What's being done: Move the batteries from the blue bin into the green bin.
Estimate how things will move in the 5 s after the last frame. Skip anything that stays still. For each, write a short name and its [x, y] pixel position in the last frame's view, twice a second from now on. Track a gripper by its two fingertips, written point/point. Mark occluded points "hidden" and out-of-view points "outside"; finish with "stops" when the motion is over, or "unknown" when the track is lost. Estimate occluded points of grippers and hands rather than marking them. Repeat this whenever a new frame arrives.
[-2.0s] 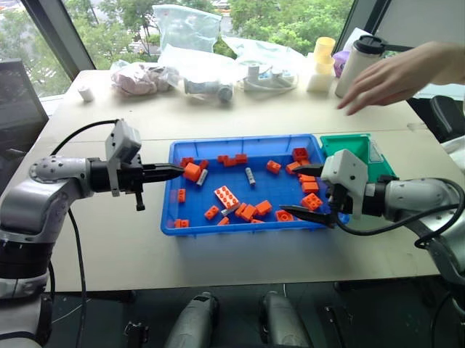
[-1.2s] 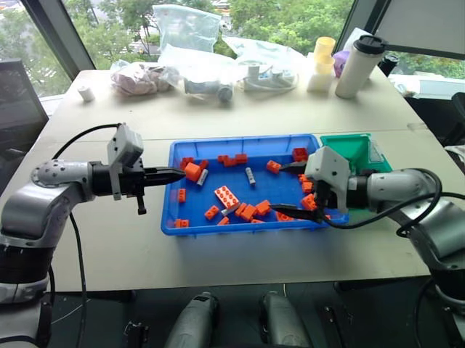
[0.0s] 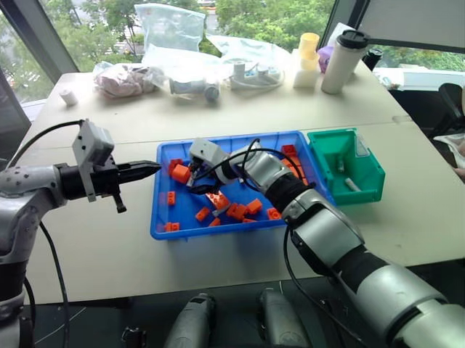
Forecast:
grey battery: [192, 179] [190, 179] [194, 175] [294, 151] [347, 159] [341, 188] hidden [343, 192] [341, 191] [341, 191] hidden
long orange brick: [217, 198] [216, 198] [217, 198] [221, 196] [222, 196] [219, 196] [219, 196] [219, 196] [211, 192] [187, 192] [187, 197]
left gripper: [161, 165]/[161, 167] [163, 166]/[163, 168] [170, 166]/[170, 168] [194, 171]/[194, 173] [209, 170]/[209, 172] [209, 170]/[209, 173] [194, 164]/[194, 166] [188, 162]/[188, 164] [189, 162]/[189, 164] stops
right gripper: [189, 190]/[193, 169] [182, 190]/[187, 171] [193, 181]/[194, 173] [284, 157]/[293, 149] [337, 163]/[345, 157] [308, 149]/[339, 127] [218, 195]/[232, 169] [210, 201]/[215, 179] [211, 198]/[208, 186] [191, 199]/[194, 184] [213, 207]/[219, 190]

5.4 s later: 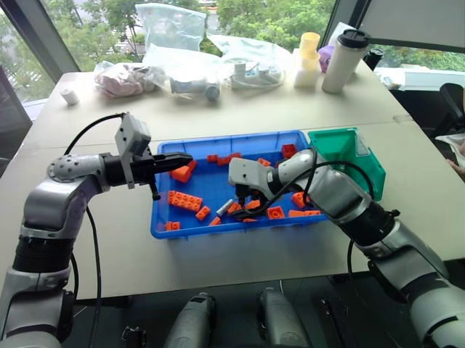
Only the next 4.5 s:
grey battery: [225, 207] [225, 192] [225, 173] [328, 152] hidden hidden [349, 167] hidden hidden [350, 165]
grey battery: hidden hidden hidden [244, 175] [244, 175] [244, 175] [244, 175] [260, 163] [289, 141] hidden
small orange brick: [233, 208] [239, 193] [247, 174] [270, 157] [270, 158] [270, 158] hidden [271, 158] stops
left gripper: [193, 157]/[193, 159] [192, 159]/[192, 161] [192, 161]/[192, 163] [200, 157]/[200, 159] [203, 158]/[203, 160] [204, 160]/[204, 162] [203, 163]/[203, 165] [203, 163]/[203, 166] [209, 161]/[209, 164] [216, 161]/[216, 163]
right gripper: [231, 214]/[238, 194] [228, 199]/[234, 184] [227, 178]/[230, 170] [328, 158]/[333, 149] [312, 159]/[327, 144] [266, 159]/[292, 138] [241, 177]/[252, 159] [253, 167]/[259, 156] [299, 151]/[309, 139] [331, 167]/[352, 148]

